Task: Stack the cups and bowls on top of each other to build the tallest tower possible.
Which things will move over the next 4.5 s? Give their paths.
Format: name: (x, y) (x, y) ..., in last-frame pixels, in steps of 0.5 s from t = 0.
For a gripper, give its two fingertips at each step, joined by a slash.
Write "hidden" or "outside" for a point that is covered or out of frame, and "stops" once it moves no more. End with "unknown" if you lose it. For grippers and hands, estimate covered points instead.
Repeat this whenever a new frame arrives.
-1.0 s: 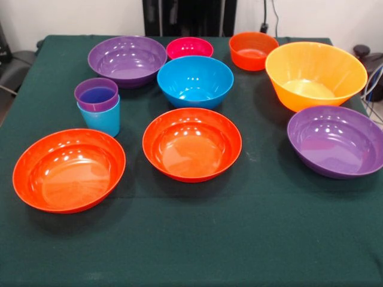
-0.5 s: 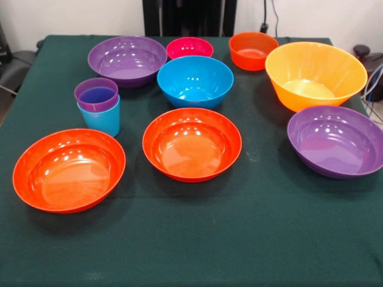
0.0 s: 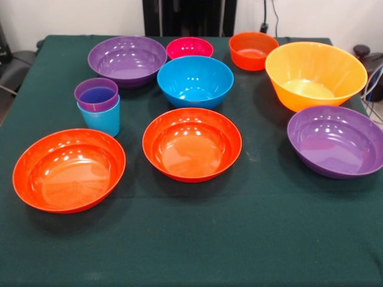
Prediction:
gripper: (176, 12)/(160, 13) (173, 23)/(158, 24) (169, 34)/(154, 35) (161, 43)/(145, 42) (154, 48)/(138, 46) (149, 51)/(134, 48) (145, 51)/(130, 48) (144, 51)/(129, 48) (142, 52)/(126, 49) (138, 52)/(123, 48)

